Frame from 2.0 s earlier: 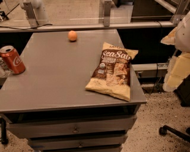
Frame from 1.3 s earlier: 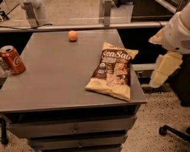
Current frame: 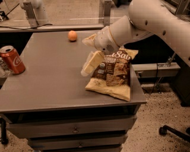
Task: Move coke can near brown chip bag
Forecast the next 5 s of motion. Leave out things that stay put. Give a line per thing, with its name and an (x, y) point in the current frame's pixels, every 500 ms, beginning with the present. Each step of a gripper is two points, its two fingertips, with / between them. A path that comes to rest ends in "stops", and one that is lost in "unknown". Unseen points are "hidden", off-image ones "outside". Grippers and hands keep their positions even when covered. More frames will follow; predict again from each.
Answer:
red coke can: (13, 60) (13, 60) (13, 60) (13, 60) (13, 60) (13, 60) (13, 60) (13, 60) (15, 59) (19, 57) (28, 56)
robot gripper: (84, 74)/(83, 41) (79, 72)/(78, 40) (64, 72)/(64, 40) (44, 73)/(46, 42) (24, 73)/(28, 43) (14, 73)/(20, 43) (7, 72)/(14, 42) (5, 70)/(14, 44) (5, 66)/(14, 47) (9, 62)/(17, 48) (19, 61)/(26, 46)

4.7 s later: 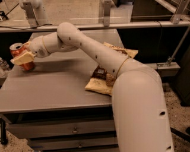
red coke can: (22, 57) (31, 56) (39, 56) (50, 61) (60, 65) (70, 67) (76, 68) (79, 69) (78, 70) stops
robot gripper: (12, 61)/(20, 47) (22, 60)/(29, 46) (31, 61)/(37, 45) (43, 67)/(48, 50) (53, 71)/(58, 53) (63, 73)/(67, 55) (69, 74)/(73, 56) (73, 75)/(77, 57) (75, 78)/(78, 58) (77, 83)/(79, 58) (81, 86)/(81, 57)

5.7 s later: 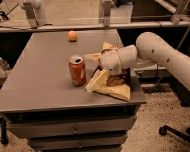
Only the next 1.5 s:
robot gripper: (89, 90)/(85, 57) (93, 90)/(91, 56) (94, 90)/(91, 55) (110, 76)/(109, 38)

